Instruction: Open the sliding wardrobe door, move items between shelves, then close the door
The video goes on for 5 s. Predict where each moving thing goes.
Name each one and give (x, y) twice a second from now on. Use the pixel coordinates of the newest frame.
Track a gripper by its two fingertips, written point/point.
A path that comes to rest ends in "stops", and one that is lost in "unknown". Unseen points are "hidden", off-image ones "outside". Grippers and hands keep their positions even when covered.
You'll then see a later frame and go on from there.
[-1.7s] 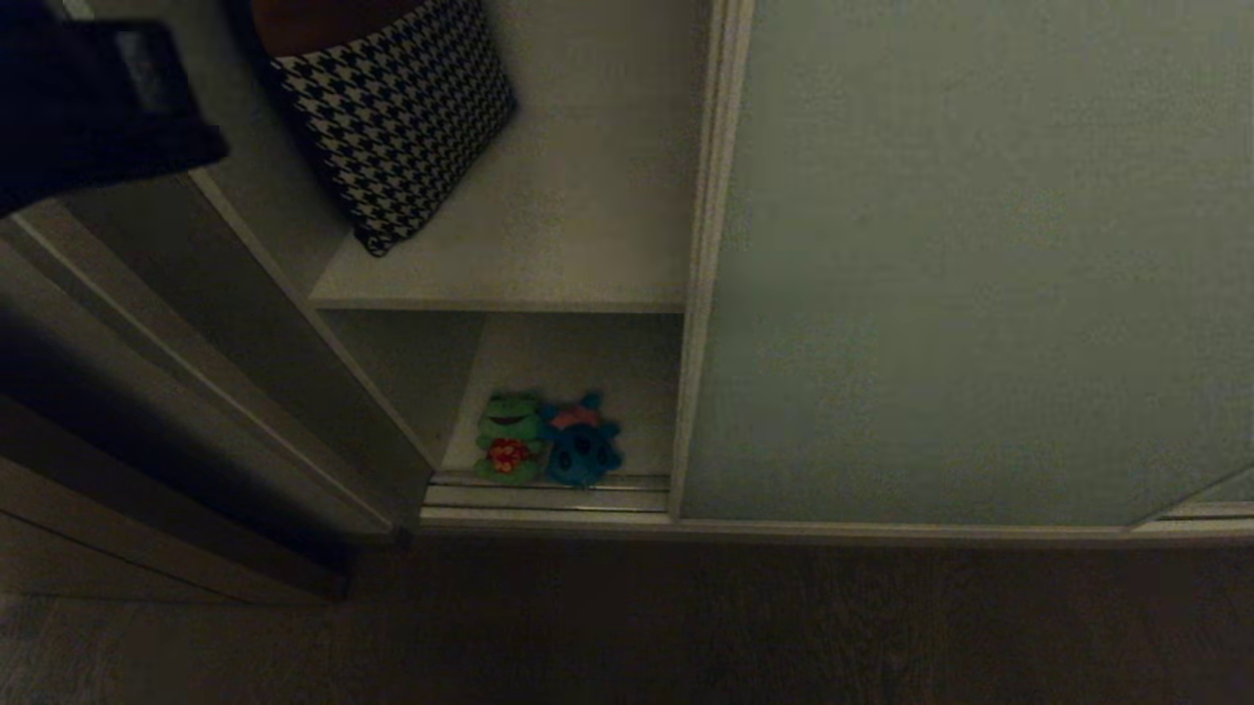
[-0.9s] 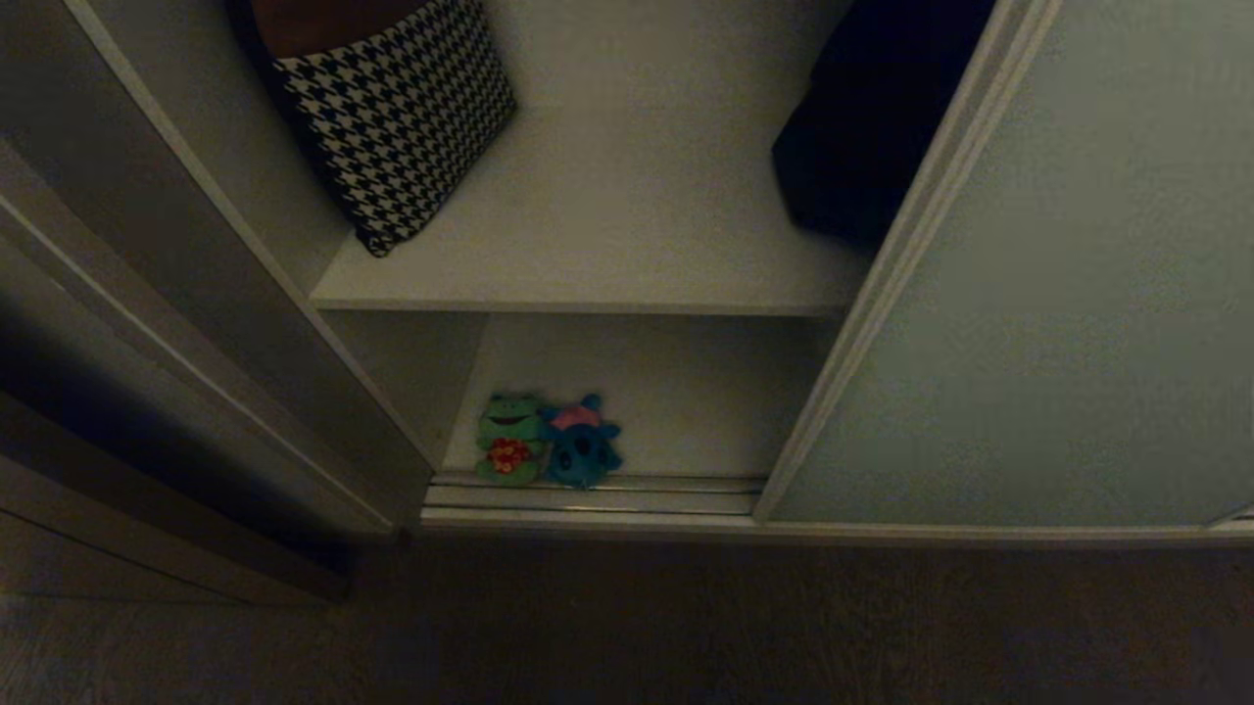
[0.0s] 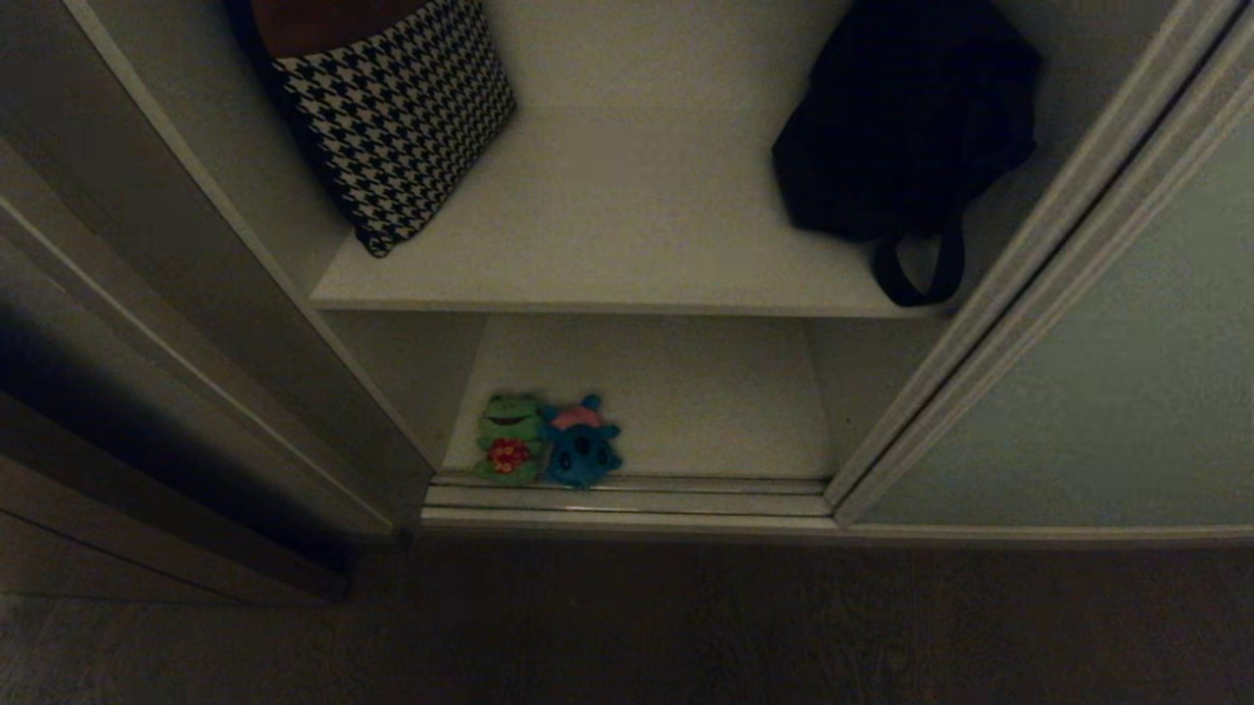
frosted sliding wardrobe door: (1121, 372) (1134, 391) (1146, 408) (1146, 413) (1146, 417) (1148, 417) stops
green frog plush: (511, 437) (511, 437) (510, 433) (502, 409) (494, 384) (481, 353) (468, 327) stops
blue plush with pink shirt: (580, 443) (580, 443) (579, 439) (576, 415) (572, 390) (566, 361) (560, 337) stops
robot's left gripper: outside outside outside outside outside outside outside outside outside (257, 618)/(259, 619) (357, 540)/(359, 540)

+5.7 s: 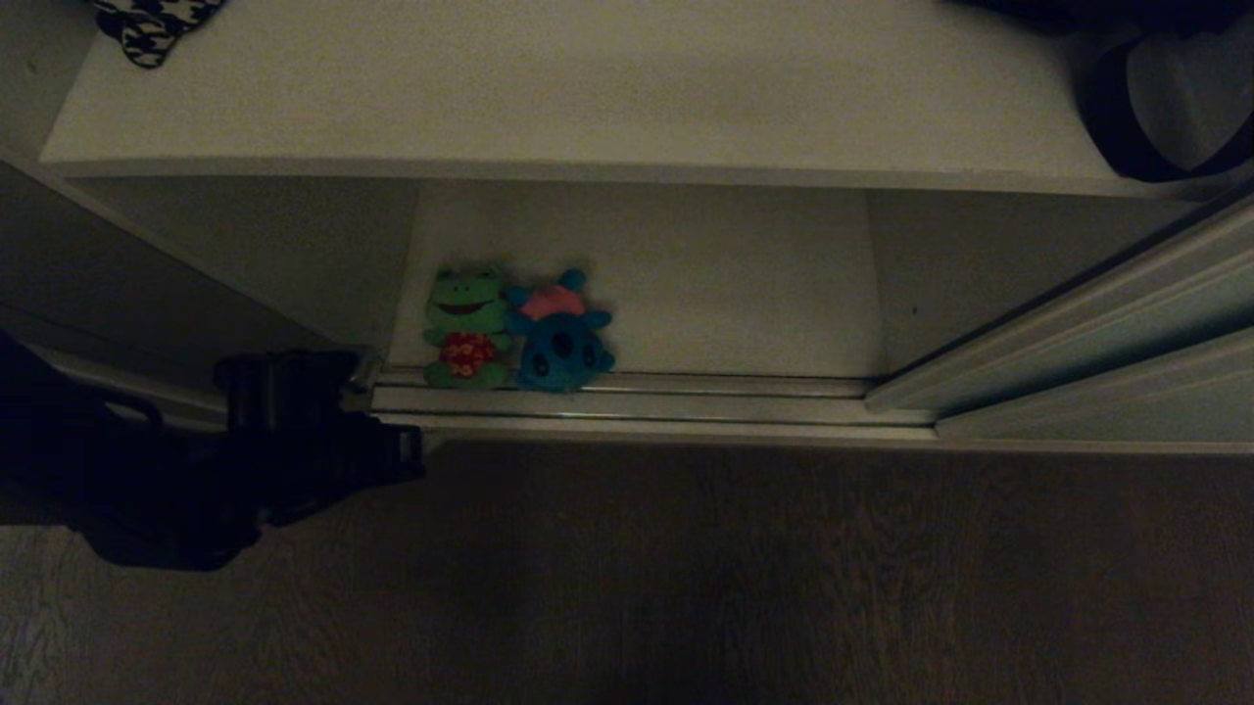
green frog plush: (468, 327) (470, 327) (472, 327) (474, 326) (476, 325) (469, 356) (427, 443) (330, 498) (180, 592) (52, 491) (55, 29)
blue plush with pink shirt: (560, 337) (560, 337) (560, 337) (561, 336) (562, 335) (570, 340) (551, 370) stops
robot's left gripper: (397, 439)/(435, 442) (401, 393)/(461, 395) (419, 370)/(482, 371) (444, 366)/(499, 364) (472, 359)/(484, 358) (463, 393)/(475, 393) (407, 488)/(422, 489) (303, 556)/(322, 558) outside outside outside

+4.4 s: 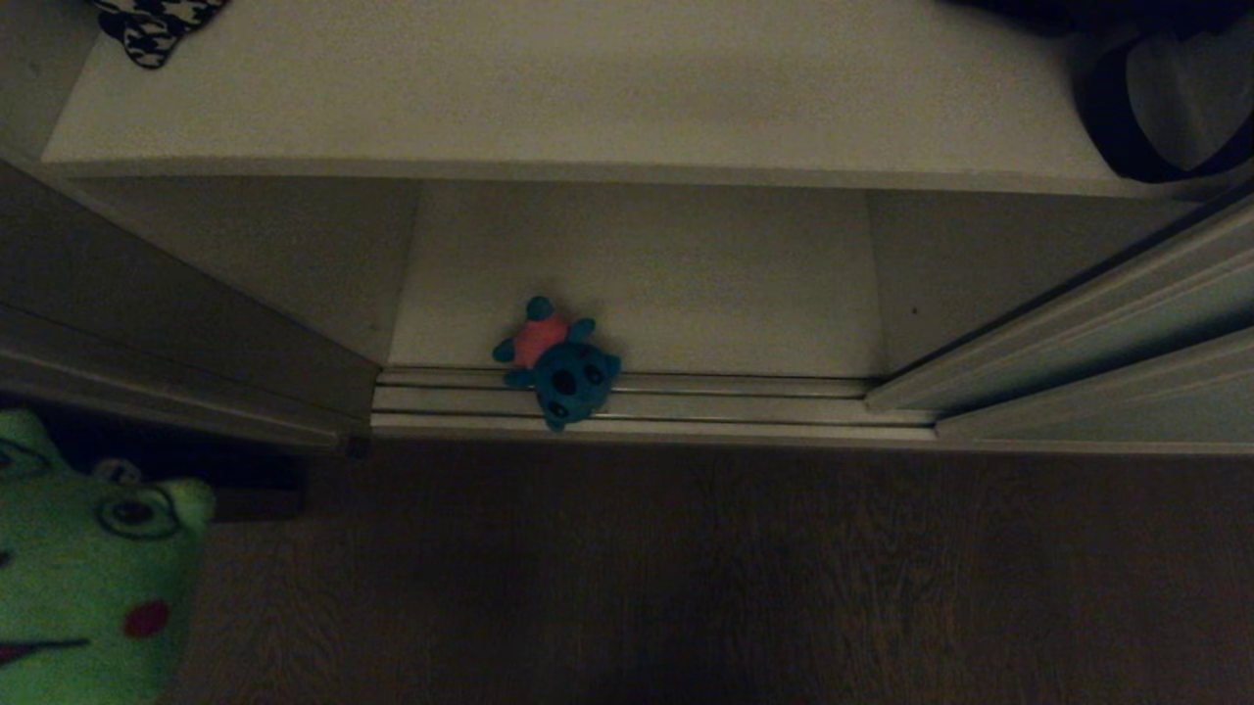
green frog plush: (59, 597) (26, 65) (242, 29) (349, 19) (404, 4) stops
robot's left gripper: outside outside (231, 51)/(250, 46) outside outside outside outside outside (76, 535)/(78, 535) outside (412, 599)/(414, 599)

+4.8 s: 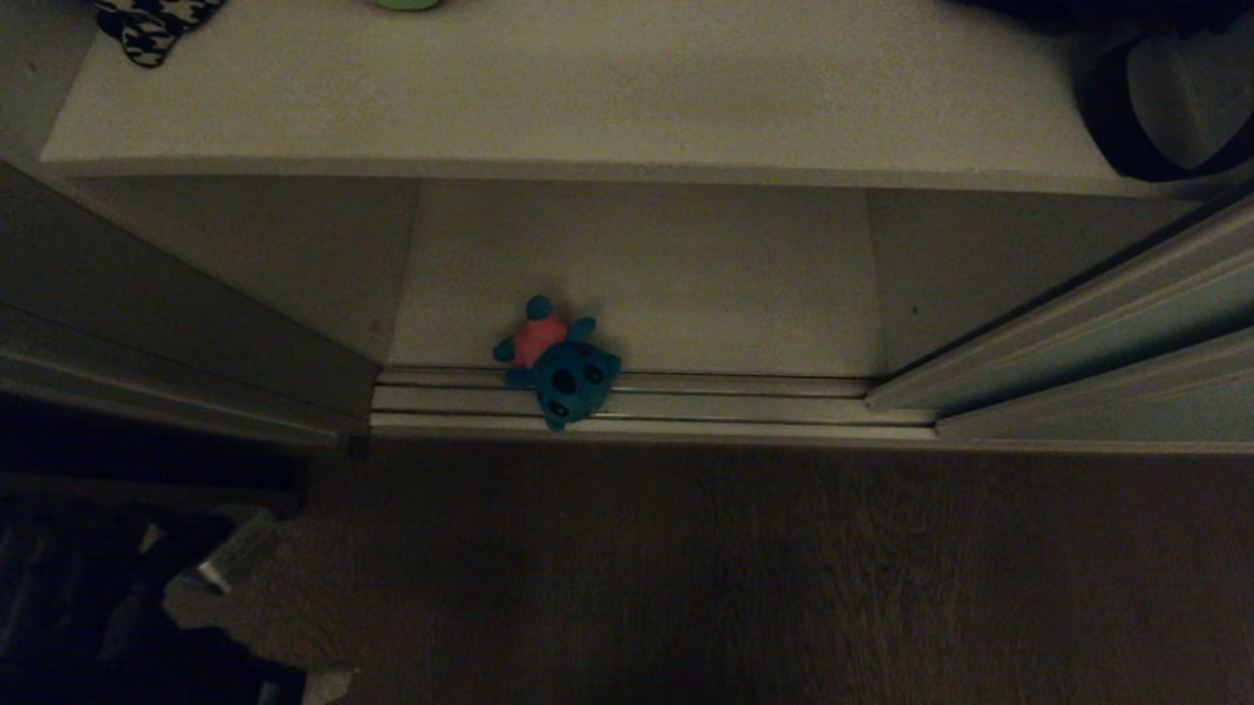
blue plush with pink shirt: (558, 364) (558, 364) (558, 364) (558, 364) (558, 364) (554, 362) (550, 359) (537, 403) (494, 484) (410, 561) (239, 597)
robot's left gripper: (341, 683)/(342, 683) (485, 497)/(486, 497) (513, 467)/(544, 461) (507, 451)/(564, 434) (522, 422)/(584, 396) (532, 404)/(594, 377) (545, 388)/(584, 374) (550, 420)/(564, 418) (500, 507)/(518, 508) (401, 617)/(420, 630) (244, 699)/outside

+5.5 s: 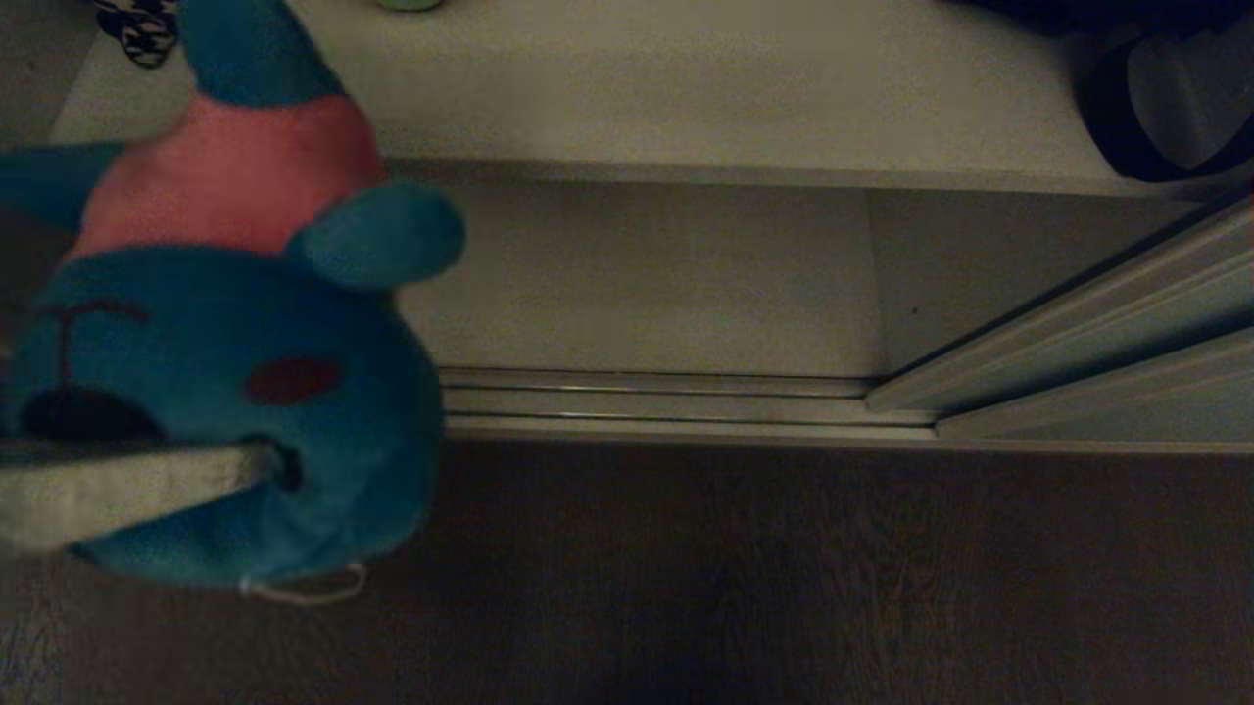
blue plush with pink shirt: (221, 323) (437, 185) (653, 46) (668, 21) (652, 14) (641, 7) (648, 4) stops
robot's left gripper: (265, 429)/(272, 457) (509, 80)/(533, 79) (646, 40)/(671, 40) (646, 9)/(667, 9) outside outside outside outside outside (112, 249)/(114, 249) outside

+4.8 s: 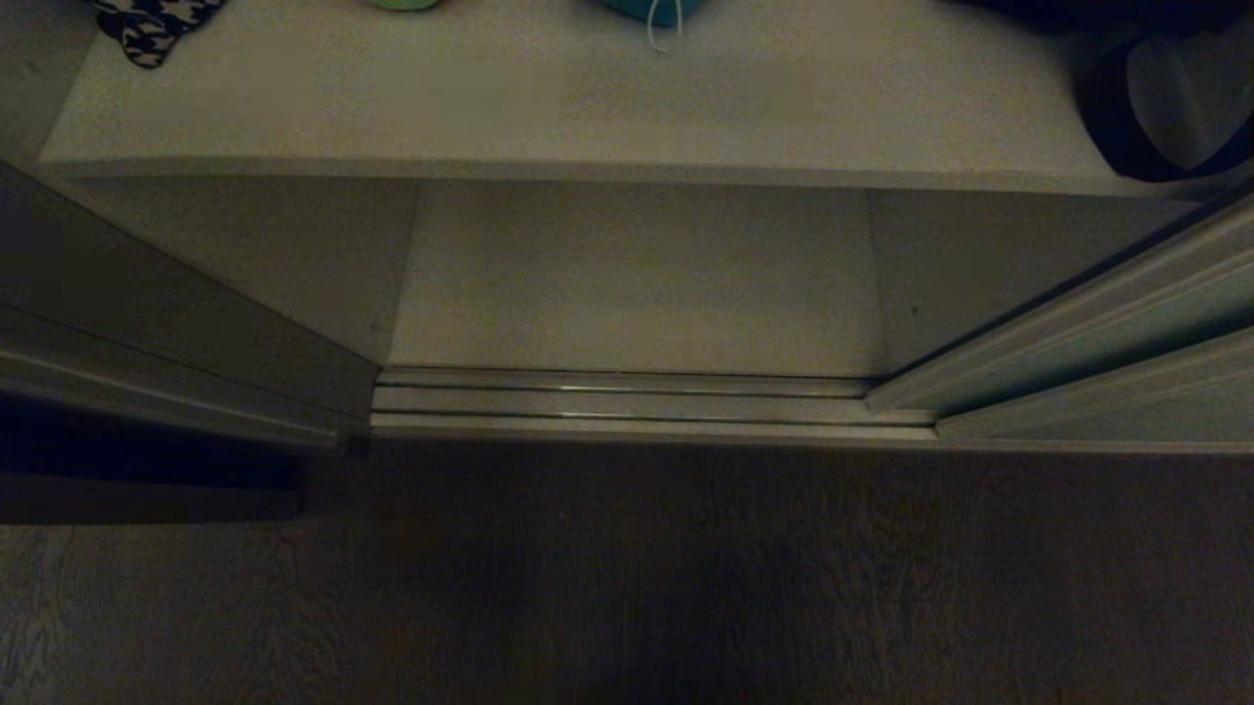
green frog plush: (406, 4) (406, 4) (406, 4) (406, 4) (410, 8) (434, 39) (469, 89) (503, 138) (512, 161) (519, 180) (519, 180)
blue plush with pink shirt: (651, 4) (651, 4) (651, 4) (651, 4) (647, 9) (644, 43) (643, 95) (643, 147) (643, 169) (643, 188) (643, 188)

